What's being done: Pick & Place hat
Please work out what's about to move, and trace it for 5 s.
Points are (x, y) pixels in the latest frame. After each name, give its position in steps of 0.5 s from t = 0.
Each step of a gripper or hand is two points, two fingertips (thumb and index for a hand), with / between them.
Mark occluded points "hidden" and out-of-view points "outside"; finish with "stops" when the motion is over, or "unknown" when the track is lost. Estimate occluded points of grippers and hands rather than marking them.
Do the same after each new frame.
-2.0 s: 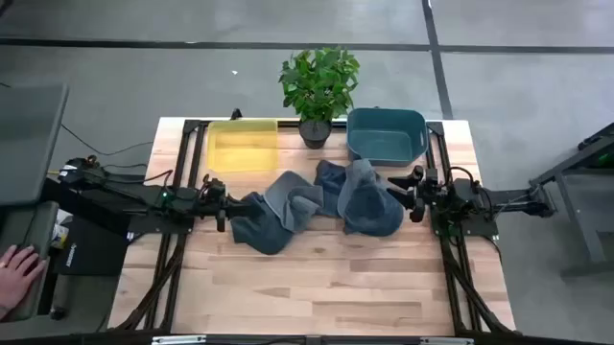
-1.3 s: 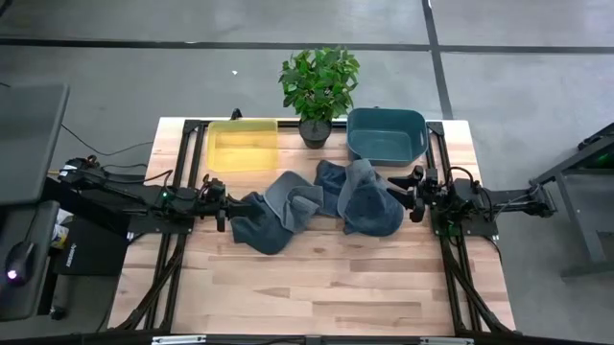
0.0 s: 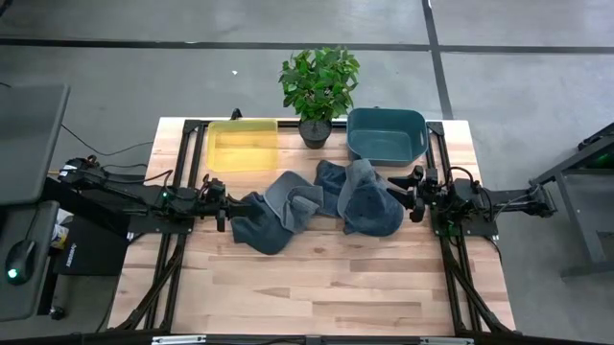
robot's left gripper: (251, 207)/(251, 207) (251, 207)/(251, 207) (251, 208)/(251, 208) (251, 209)/(251, 209) (251, 205)/(251, 205) (250, 202)/(250, 210) (243, 201)/(242, 218) (249, 198)/(248, 215) (248, 190)/(248, 207) (249, 195)/(249, 211) (248, 205)/(250, 218)

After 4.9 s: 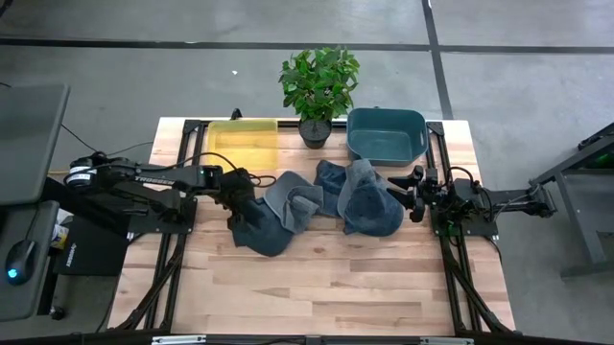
dark teal baseball cap: (261, 226) (261, 228) (261, 230) (249, 224) (235, 215) (229, 191) (234, 163) (241, 143) (245, 132) (247, 135) (249, 141)
human hand: outside outside outside outside outside outside outside outside (134, 343)/(145, 333) (151, 340)/(155, 324) (173, 335)/(167, 312)
robot's left gripper: (248, 205)/(250, 219) (247, 211)/(248, 212) (247, 214)/(247, 214) (231, 213)/(231, 213) (222, 204)/(222, 204) (214, 186)/(214, 186) (219, 156)/(219, 156) (228, 136)/(228, 136) (232, 123)/(232, 123) (233, 127)/(233, 127) (239, 134)/(239, 134)

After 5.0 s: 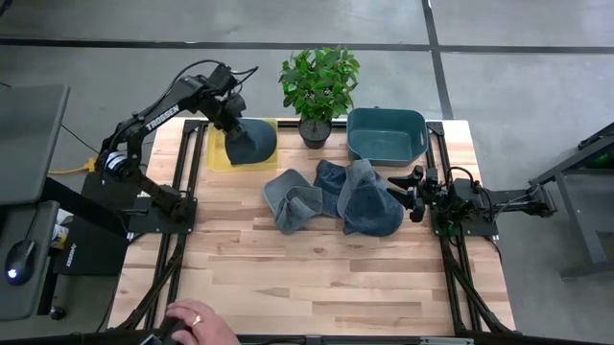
human hand: (173, 335)/(167, 312) (180, 321)/(174, 301) (187, 307)/(182, 290) (191, 298)/(186, 282) (179, 309)/(175, 291) (168, 320)/(164, 299) (159, 340)/(152, 324) outside outside outside outside
robot's left gripper: (239, 134)/(239, 134) (238, 135)/(238, 135) (229, 135)/(229, 135) (227, 133)/(227, 134) (224, 129)/(233, 136) (218, 118)/(227, 127) (233, 130)/(242, 137) (239, 163)/(247, 171) (244, 193)/(255, 194) (253, 193)/(264, 191) (260, 194)/(272, 193)

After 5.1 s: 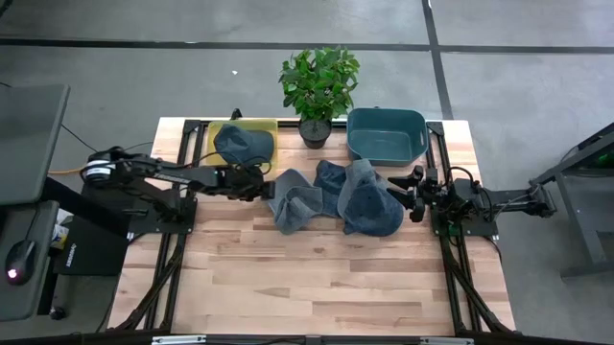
light grey baseball cap: (294, 200) (294, 200) (291, 203) (290, 204) (289, 198) (287, 188) (291, 183) (296, 177) (298, 172) stops
robot's left gripper: (261, 194)/(273, 193) (265, 194)/(276, 195) (269, 195)/(273, 196) (271, 195)/(272, 195) (273, 186)/(273, 186) (271, 177)/(271, 177) (275, 173)/(275, 173) (279, 166)/(279, 167) (279, 160)/(279, 160) stops
robot's right gripper: (387, 190)/(388, 180) (387, 190)/(388, 180) (387, 190)/(388, 180) (387, 190)/(388, 180) (387, 190)/(388, 180) (389, 186)/(388, 180) (386, 184)/(385, 181) (373, 189)/(372, 190) (350, 194)/(349, 194) (332, 192)/(330, 194) (335, 175)/(330, 179)

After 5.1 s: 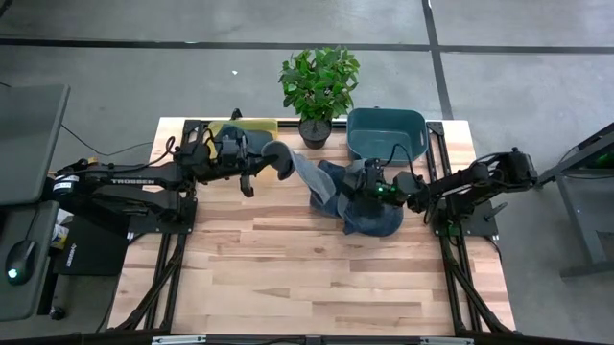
light grey baseball cap: (299, 169) (299, 164) (300, 166) (301, 167) (299, 162) (299, 156) (299, 150) (300, 144) (300, 141) (301, 144) (302, 152)
robot's left gripper: (277, 154)/(277, 154) (276, 150)/(276, 150) (275, 150)/(275, 150) (275, 151)/(275, 151) (273, 145)/(273, 146) (273, 144)/(273, 145) (272, 139)/(272, 140) (271, 139)/(271, 139) (270, 137)/(270, 137) (270, 134)/(270, 134) (272, 142)/(272, 142)
robot's right gripper: (334, 176)/(329, 180) (328, 177)/(326, 182) (331, 168)/(327, 174) (330, 164)/(323, 169) (324, 166)/(318, 171) (324, 167)/(318, 174) (320, 174)/(317, 180) (325, 158)/(319, 164) (328, 155)/(321, 161) (330, 161)/(322, 166) (335, 151)/(327, 156)

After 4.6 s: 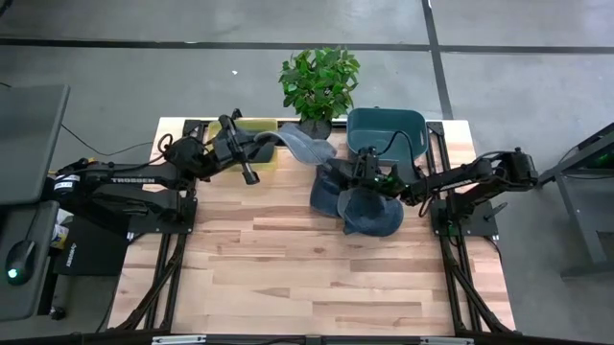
light grey baseball cap: (301, 145) (302, 154) (303, 164) (304, 171) (305, 167) (307, 163) (329, 162) (358, 158) (376, 147) (391, 137) (387, 130)
robot's left gripper: (270, 136)/(271, 136) (273, 144)/(273, 144) (282, 152)/(282, 152) (283, 154)/(283, 154) (283, 154)/(283, 154) (281, 144)/(282, 151) (260, 130)/(261, 139) (263, 140)/(263, 147) (269, 146)/(269, 153) (271, 150)/(271, 157) (272, 154)/(272, 160)
robot's right gripper: (330, 160)/(323, 165) (335, 151)/(327, 156) (332, 154)/(324, 158) (328, 163)/(322, 165) (325, 167)/(325, 167) (326, 165)/(326, 165) (343, 153)/(343, 153) (372, 146)/(372, 146) (389, 132)/(389, 132) (395, 120)/(395, 120) (387, 114)/(387, 114)

